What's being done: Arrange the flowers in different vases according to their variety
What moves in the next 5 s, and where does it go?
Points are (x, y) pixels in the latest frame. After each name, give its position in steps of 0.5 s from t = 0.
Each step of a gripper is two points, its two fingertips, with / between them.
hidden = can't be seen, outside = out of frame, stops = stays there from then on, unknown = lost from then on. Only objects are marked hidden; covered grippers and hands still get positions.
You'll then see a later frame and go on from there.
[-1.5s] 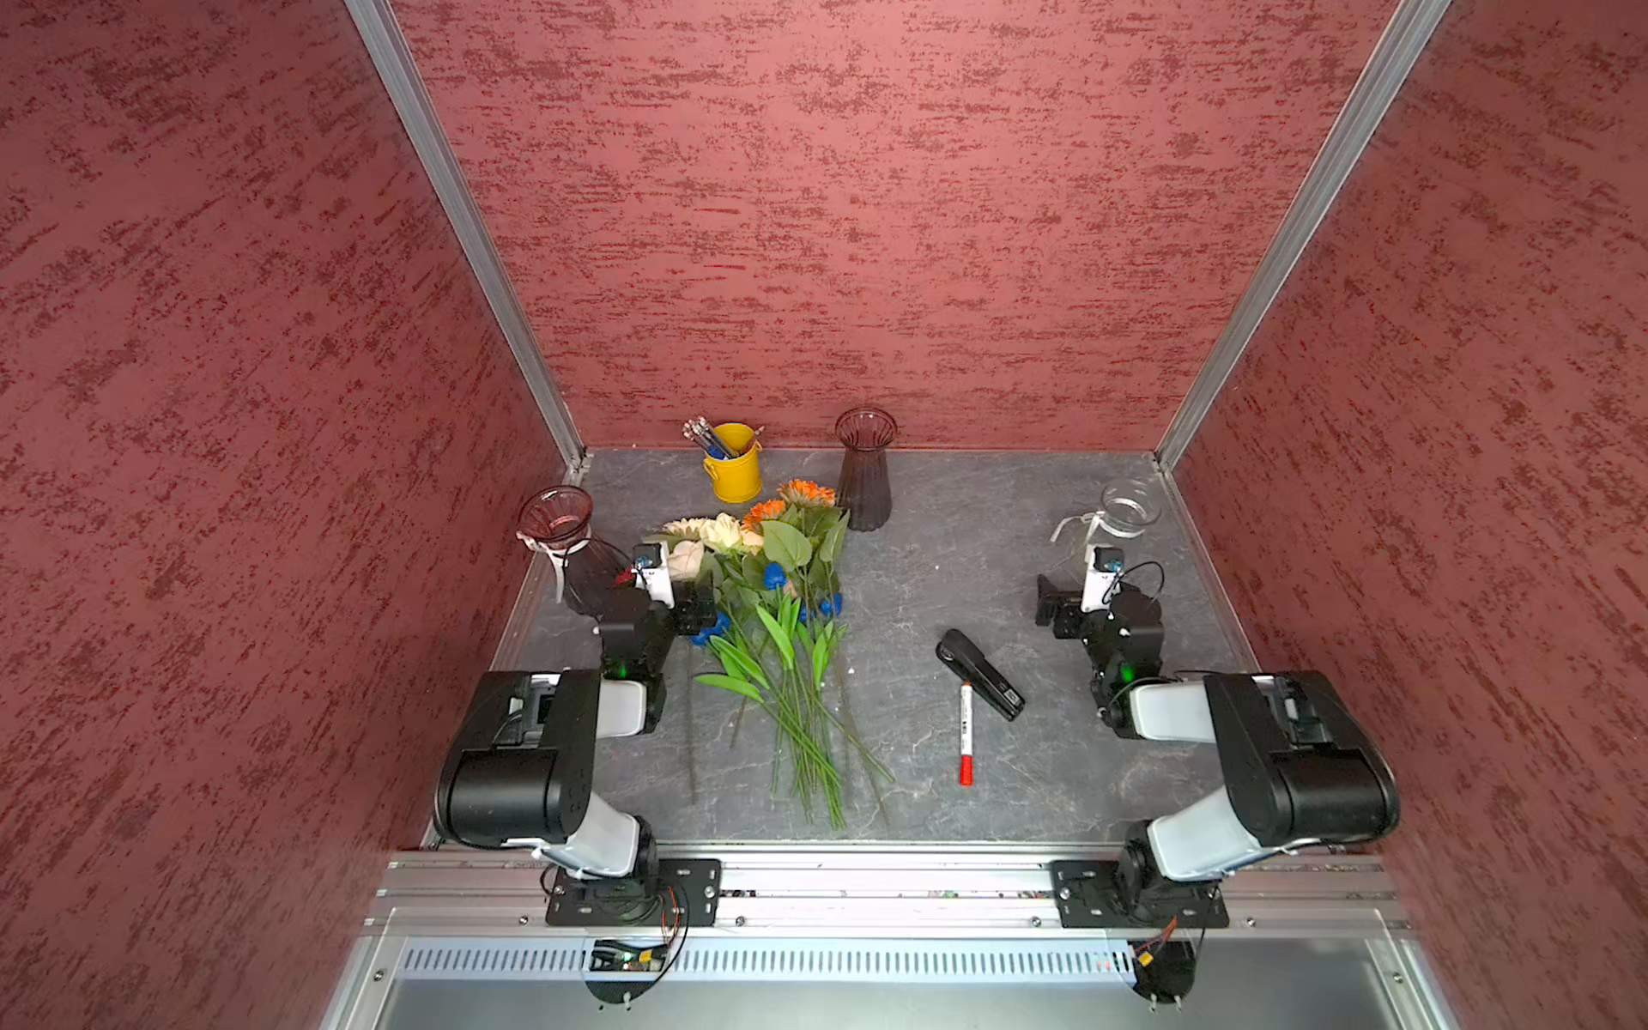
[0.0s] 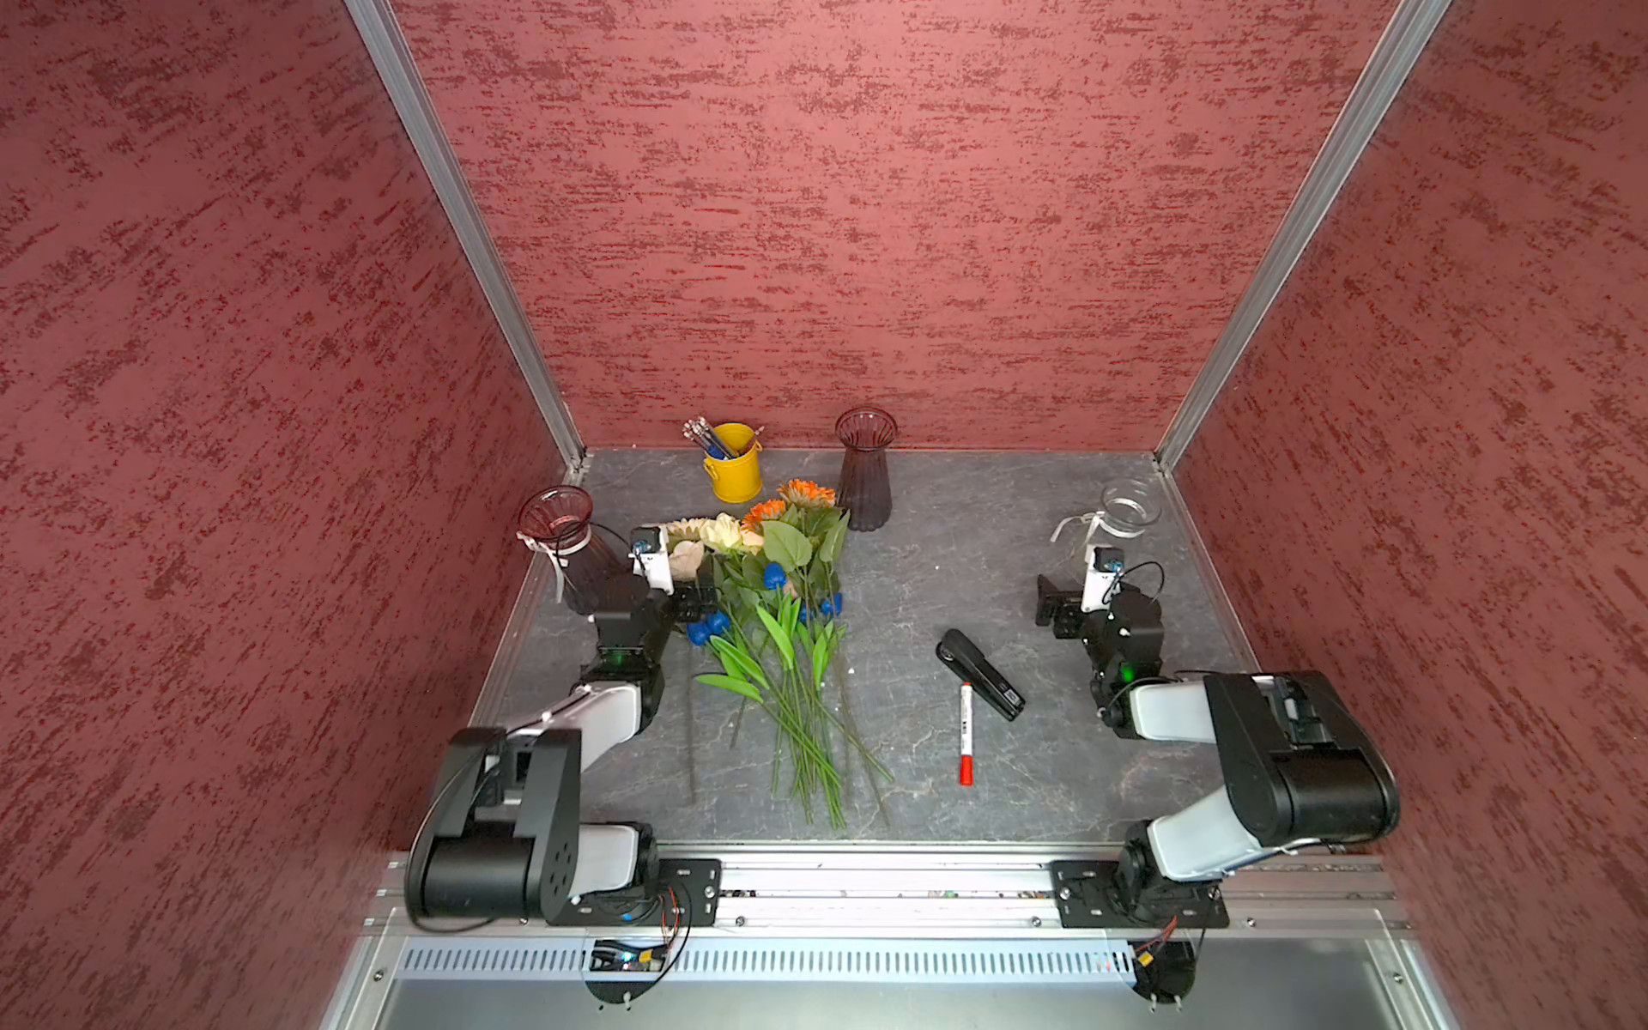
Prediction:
orange sunflower: (803, 559) (803, 559) (803, 559) (803, 559) (803, 559) (809, 557) (810, 525) (807, 406) (803, 260) (778, 211) (786, 227)
robot's left gripper: (648, 557)/(710, 558) (680, 562)/(746, 557) (737, 615)/(799, 607) (775, 639)/(826, 632) (800, 630)/(827, 626) (819, 623)/(820, 623) (814, 601)/(816, 601) (820, 454)/(822, 454) (824, 333)/(826, 333) (799, 233)/(801, 233) (847, 318)/(849, 317)
robot's right gripper: (1044, 577)/(1103, 578) (1081, 540)/(1147, 552) (1011, 538)/(1070, 547) (962, 581)/(1010, 587) stops

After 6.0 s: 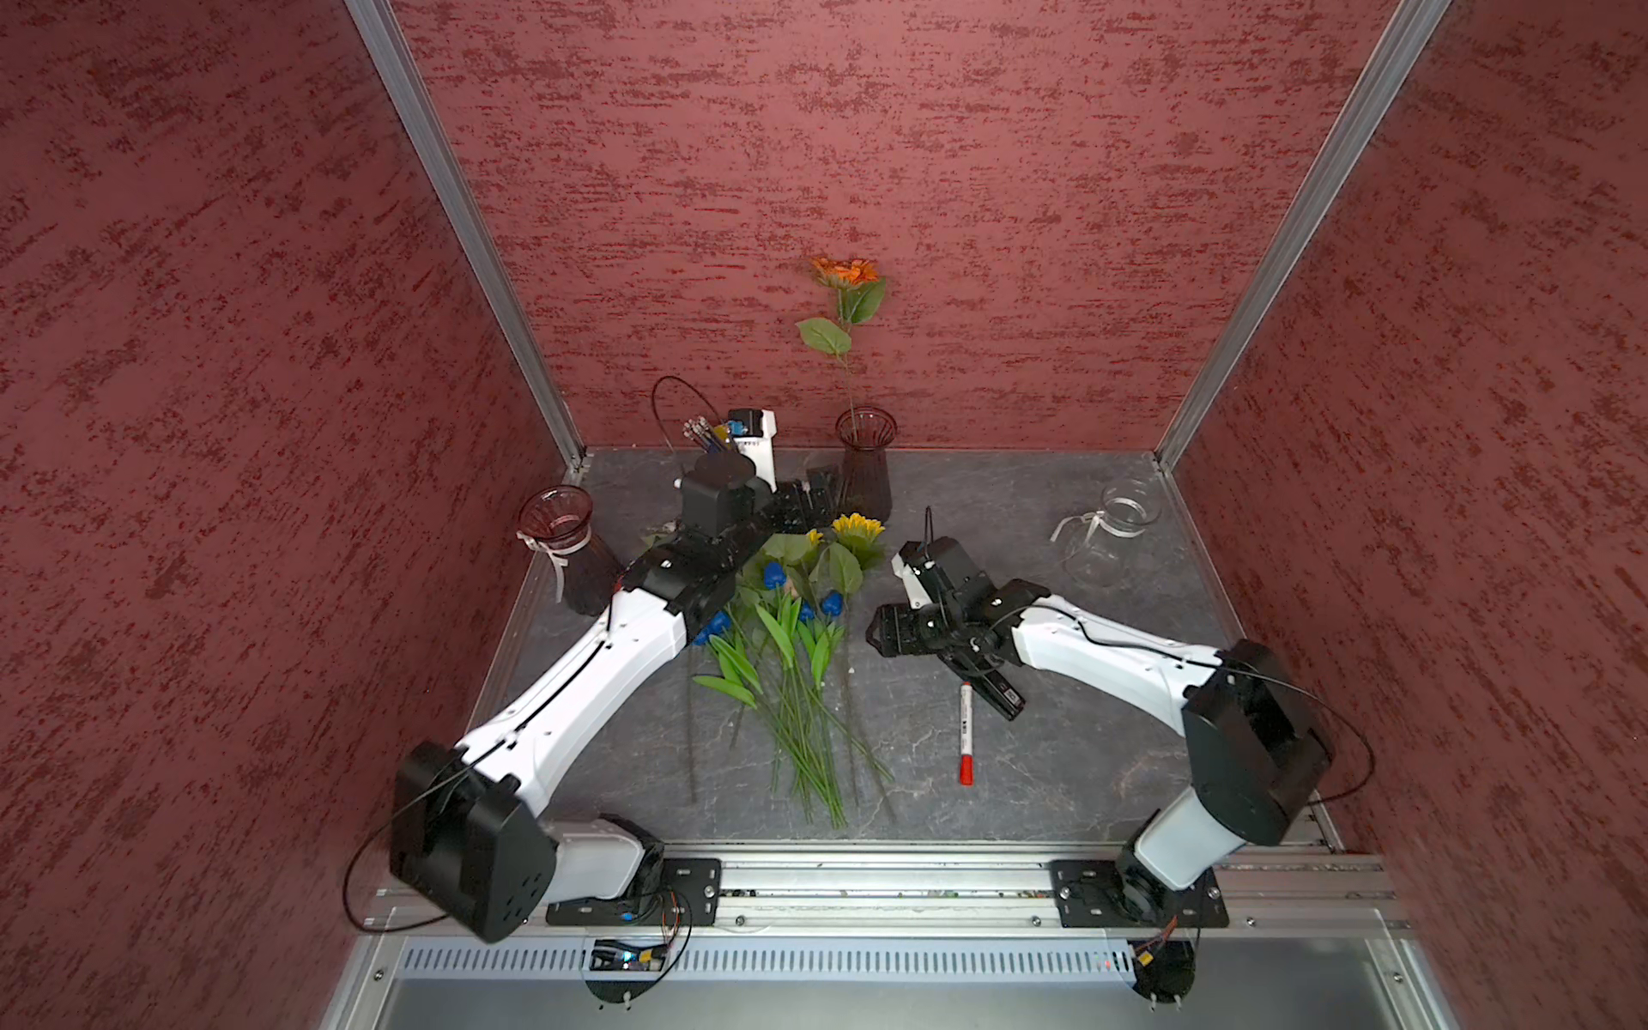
yellow sunflower with round leaves: (845, 590) (845, 590) (845, 590) (840, 588) (862, 534) (910, 349) (936, 252) (924, 252) (906, 322) (919, 361) (927, 366)
robot's left gripper: (771, 470)/(835, 470) (710, 589)/(773, 579) (702, 626)/(763, 610) (706, 629)/(765, 613) (707, 636)/(767, 618) (723, 643)/(782, 625) (744, 642)/(801, 624) (748, 645)/(804, 627) (749, 643)/(805, 626) (750, 635)/(808, 618) (795, 657)/(850, 646)
robot's right gripper: (869, 636)/(908, 634) (841, 640)/(864, 641) (835, 633)/(852, 634) (850, 635)/(851, 635) (863, 590)/(865, 591) (899, 407)/(901, 407) (909, 293)/(911, 292) (910, 277)/(912, 277) (889, 327)/(900, 328) (895, 383)/(942, 384) (944, 456)/(991, 459)

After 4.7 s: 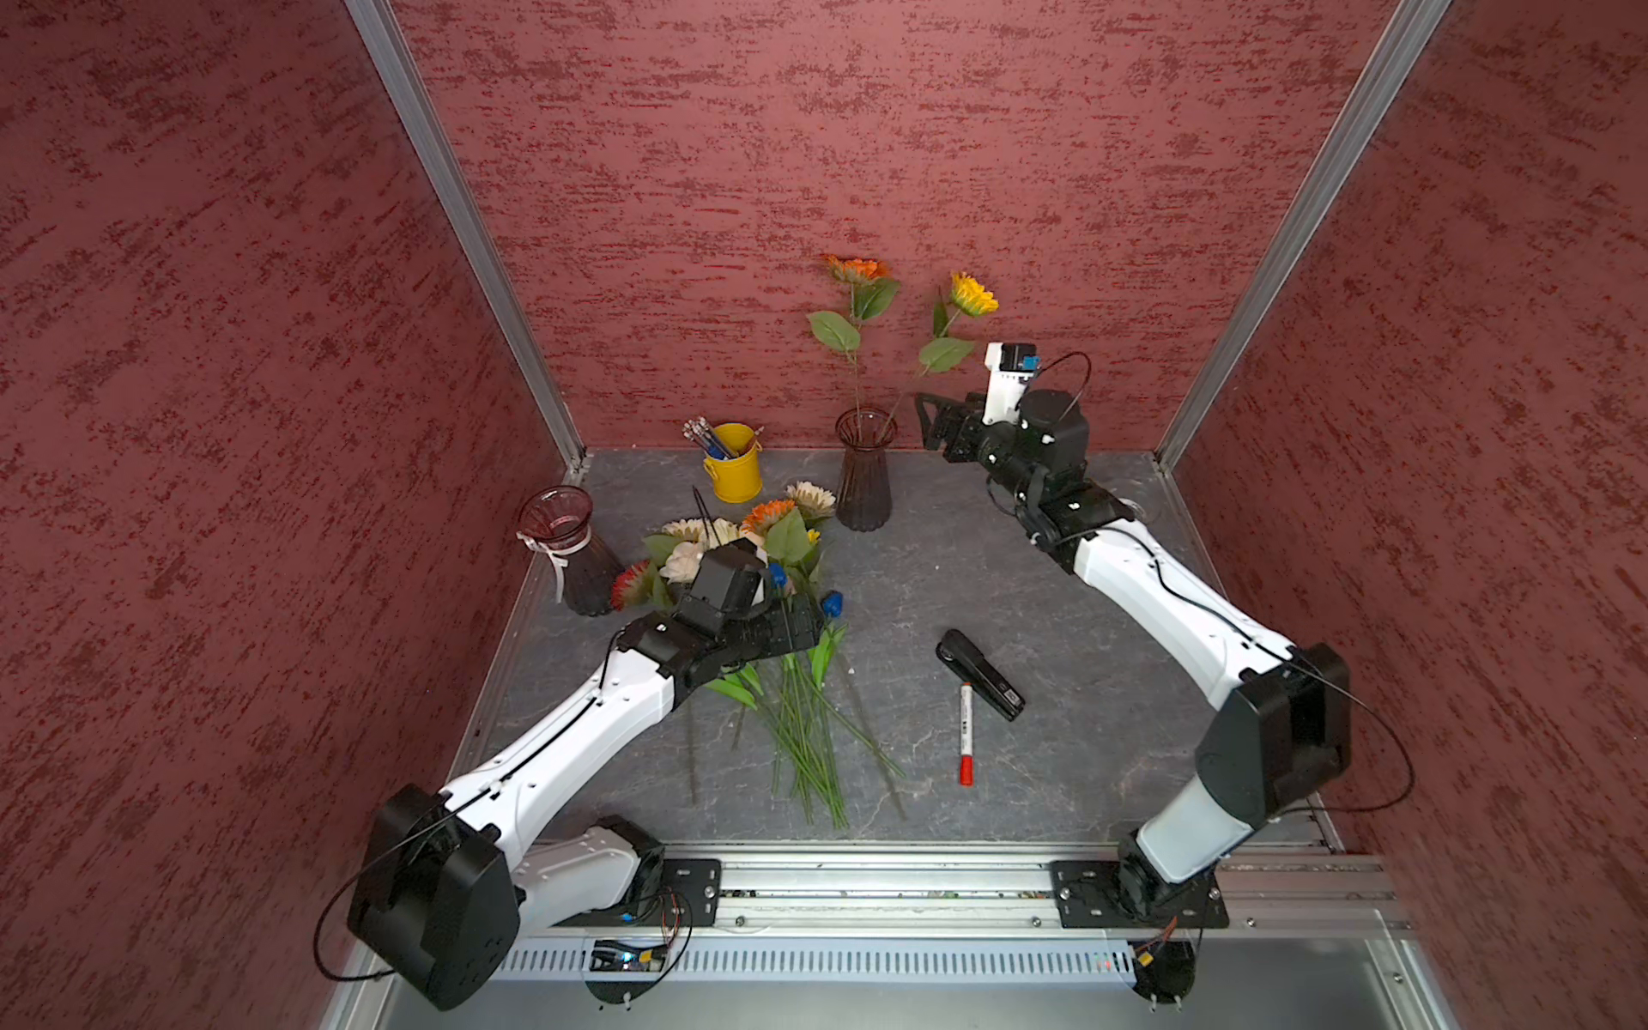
yellow sunflower with narrow leaves: (821, 613) (821, 613) (821, 613) (838, 603) (841, 532) (810, 384) (774, 245) (799, 265) (836, 360) (809, 386) (801, 392)
robot's left gripper: (765, 632)/(822, 619) (814, 675)/(866, 662) (840, 683)/(872, 673) (865, 669)/(867, 669) (858, 633)/(860, 633) (834, 466)/(836, 466) (798, 317)/(800, 317) (834, 308)/(836, 308) (850, 422)/(897, 427) (790, 474)/(849, 479) (740, 613)/(798, 607)
robot's right gripper: (924, 395)/(973, 397) (958, 490)/(1004, 493) (964, 523)/(1009, 527) (964, 524)/(1009, 527) (973, 532)/(1017, 535) (967, 559)/(1010, 563) (950, 567)/(992, 572) (942, 543)/(983, 549) (935, 545)/(974, 550) (880, 593)/(917, 589) (838, 612)/(861, 612)

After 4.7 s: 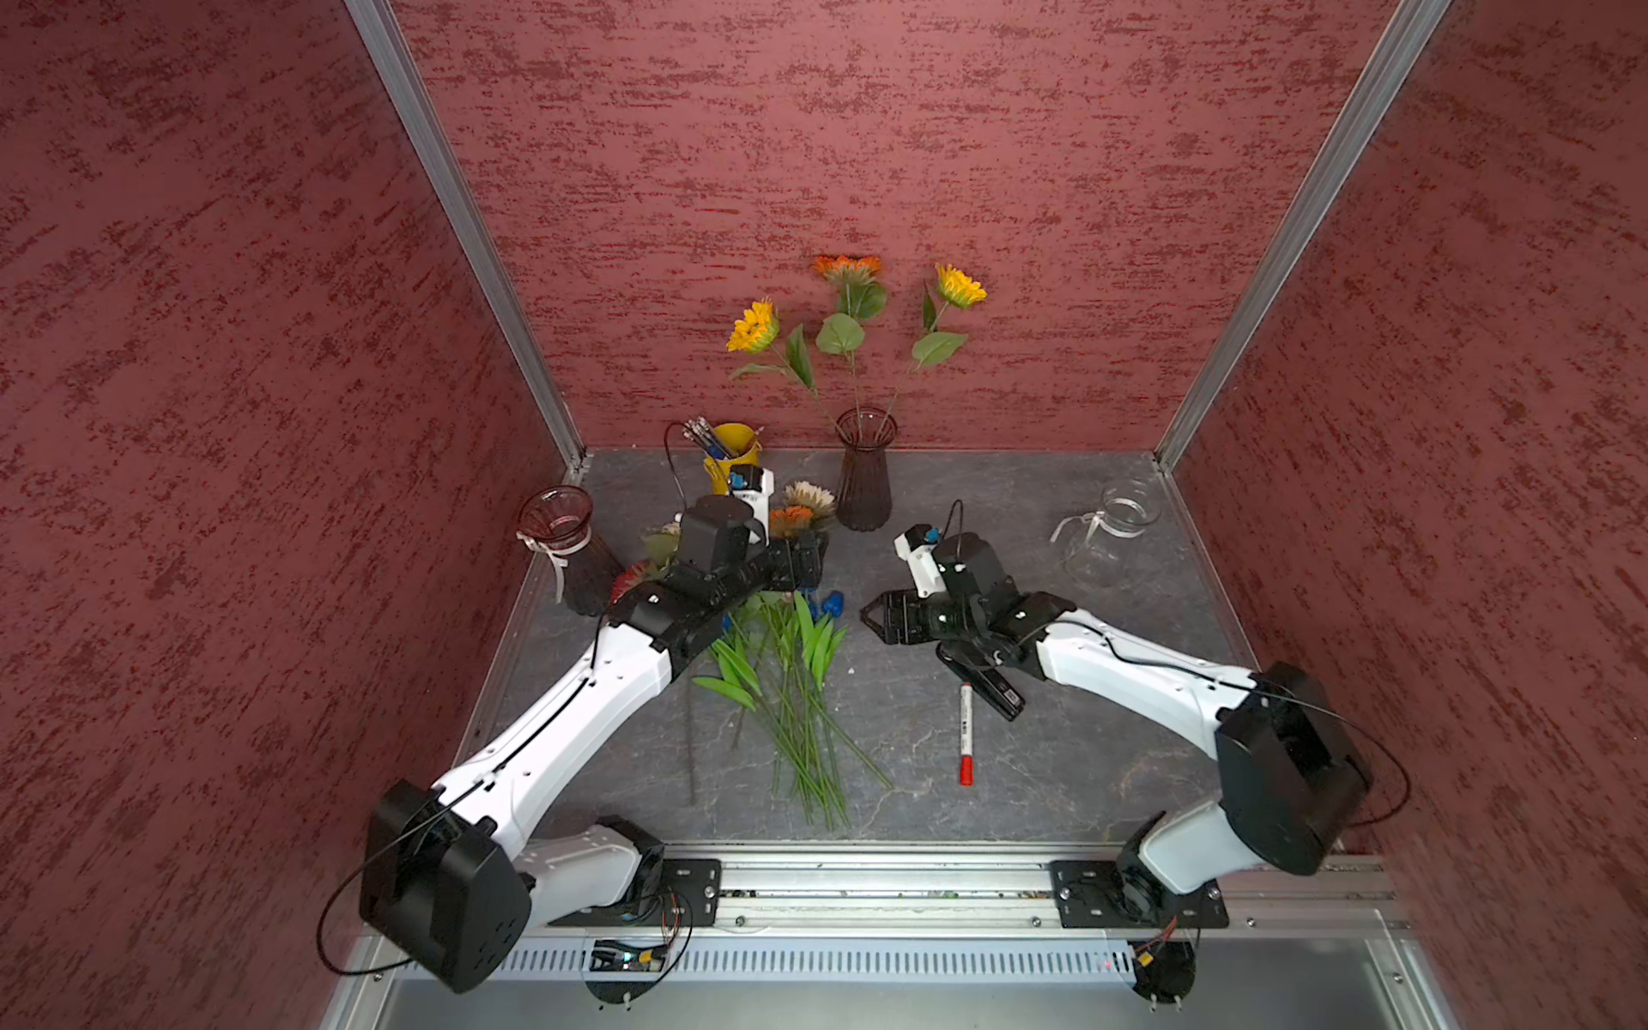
blue tulip: (806, 644) (806, 644) (806, 644) (806, 644) (806, 644) (800, 642) (806, 631) (886, 528) (1068, 398) (1162, 333) (1182, 370)
robot's left gripper: (767, 535)/(826, 537) (733, 635)/(791, 626) (722, 666)/(780, 652) (712, 671)/(769, 655) (707, 680)/(764, 664) (707, 680)/(765, 663) (717, 679)/(773, 662) (742, 667)/(794, 651) (753, 644)/(804, 630) stops
robot's right gripper: (863, 613)/(898, 609) (832, 609)/(848, 609) (819, 648)/(833, 648) (803, 675)/(816, 675) (802, 677)/(813, 677) (803, 676)/(806, 676) (809, 663)/(811, 663) (890, 552)/(892, 552) (1062, 432)/(1064, 432) (1169, 363)/(1171, 364) (1167, 407)/(1169, 408)

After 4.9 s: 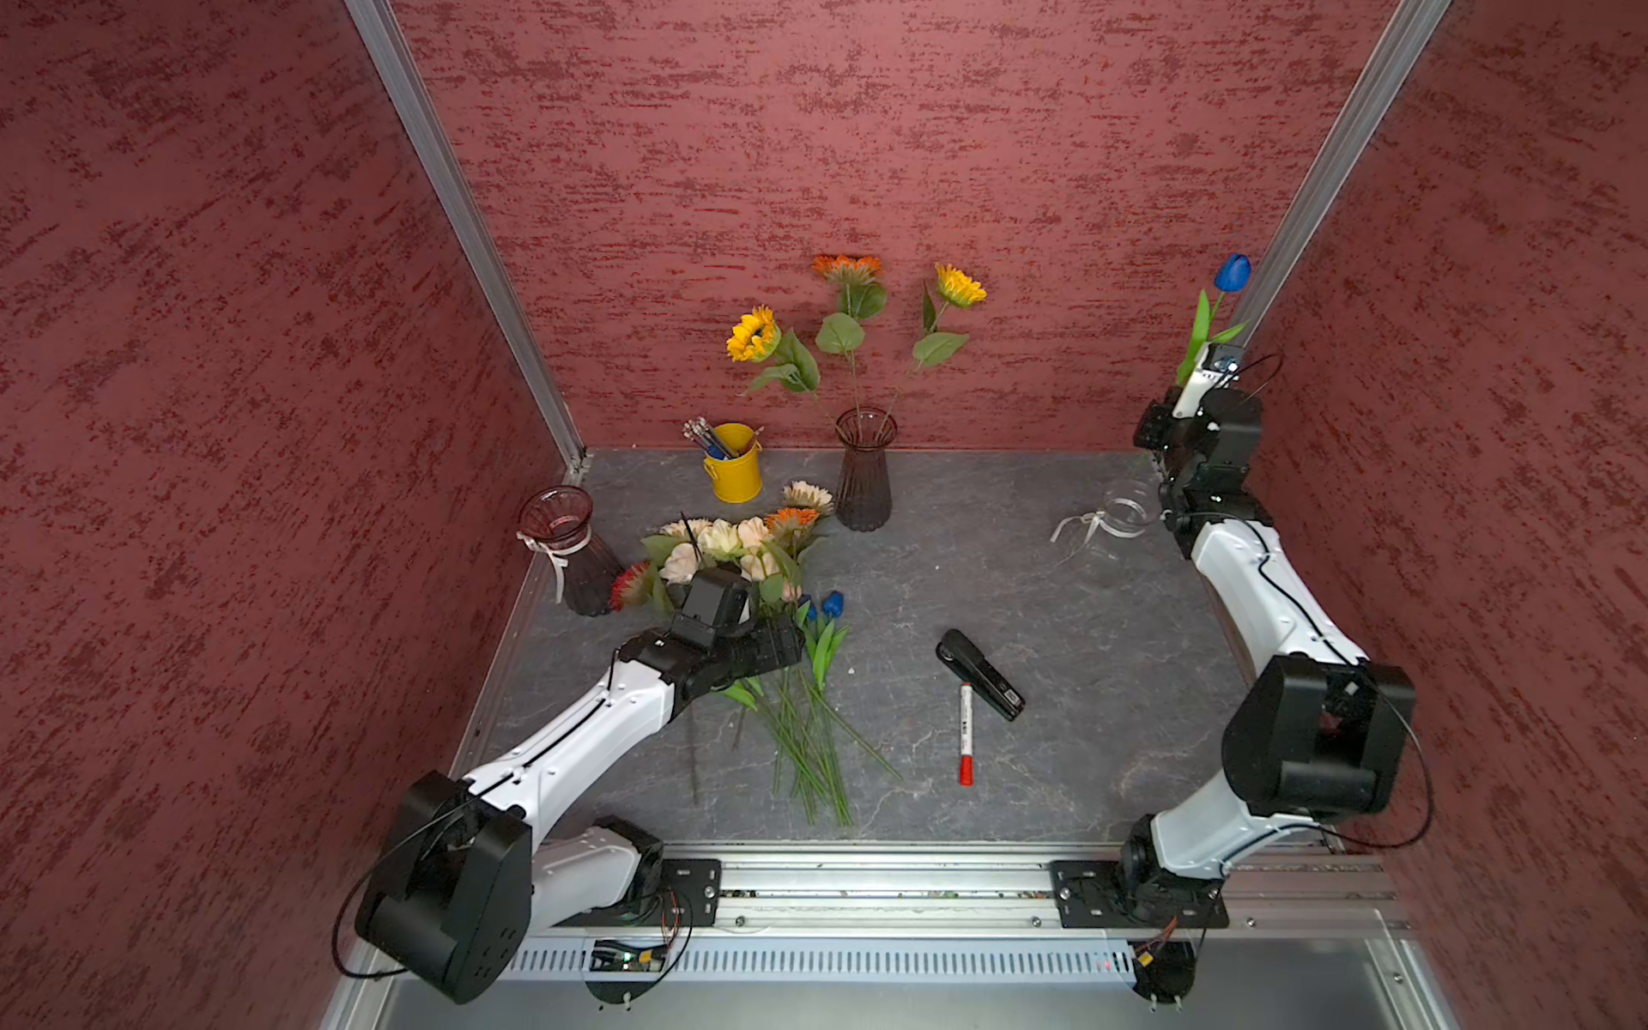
blue tulip: (1187, 358) (1161, 419) (1141, 469) stops
robot's left gripper: (752, 653)/(803, 638) (750, 656)/(801, 641) (759, 659)/(806, 645) (787, 637)/(812, 630) (789, 649)/(810, 644) (798, 645)/(810, 642) (801, 643)/(803, 642) (787, 629)/(798, 626) (785, 643)/(814, 636) (803, 628)/(826, 625) (809, 635)/(818, 634)
robot's right gripper: (1175, 390)/(1178, 391) (1139, 449)/(1167, 456) (1170, 430)/(1231, 452) (1125, 483)/(1181, 501) (1116, 493)/(1170, 510) (1116, 491)/(1171, 508) (1118, 489)/(1172, 506) (1080, 513)/(1129, 527) stops

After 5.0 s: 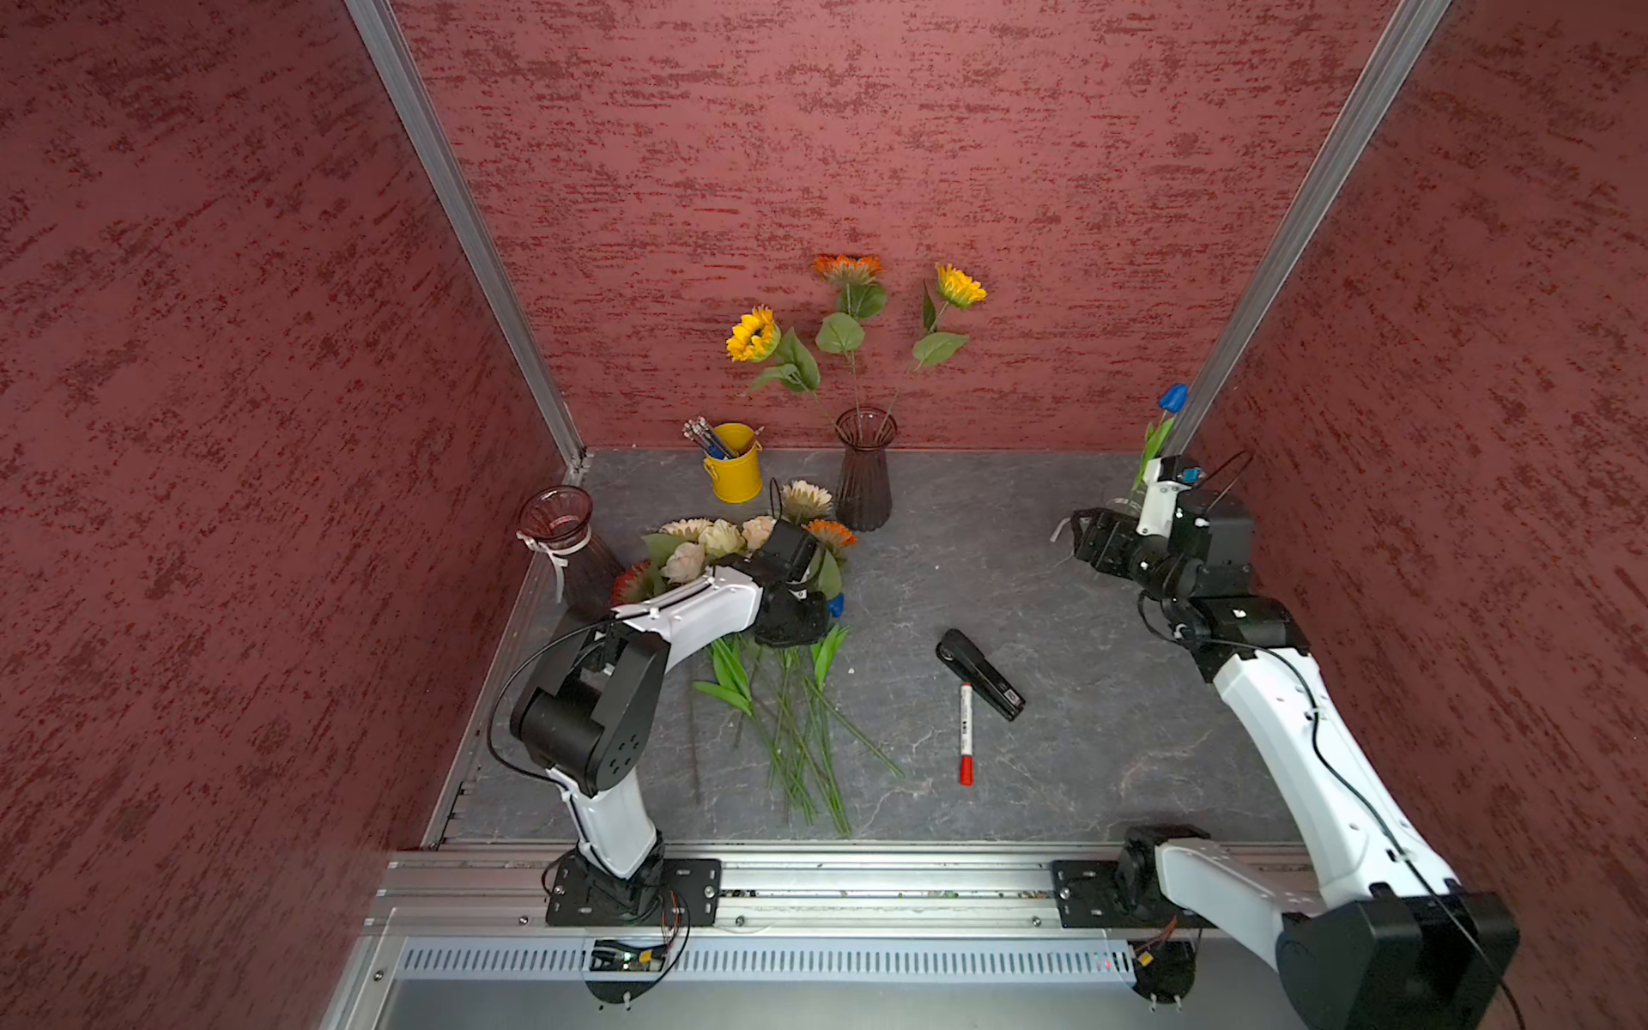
orange sunflower: (811, 597) (798, 569) (785, 536) (819, 444) (859, 356) (863, 245) (848, 222) (862, 274) (888, 348) stops
robot's left gripper: (809, 635)/(818, 634) (807, 609)/(808, 609) (790, 578)/(791, 577) (813, 487)/(815, 487) (860, 416)/(862, 416) (867, 293)/(868, 293) (860, 264)/(862, 264) (853, 317)/(876, 320) (862, 402)/(924, 415) (772, 551)/(839, 551) (758, 676)/(798, 662)
robot's right gripper: (1074, 515)/(1123, 529) (1076, 512)/(1124, 525) (1048, 525)/(1094, 537) (1034, 535)/(1079, 546) (1006, 557)/(1049, 567) (1007, 561)/(1049, 572) (1006, 567)/(1050, 579) (996, 559)/(1039, 570) (995, 563)/(1038, 573) (952, 592)/(993, 598) (935, 592)/(975, 599)

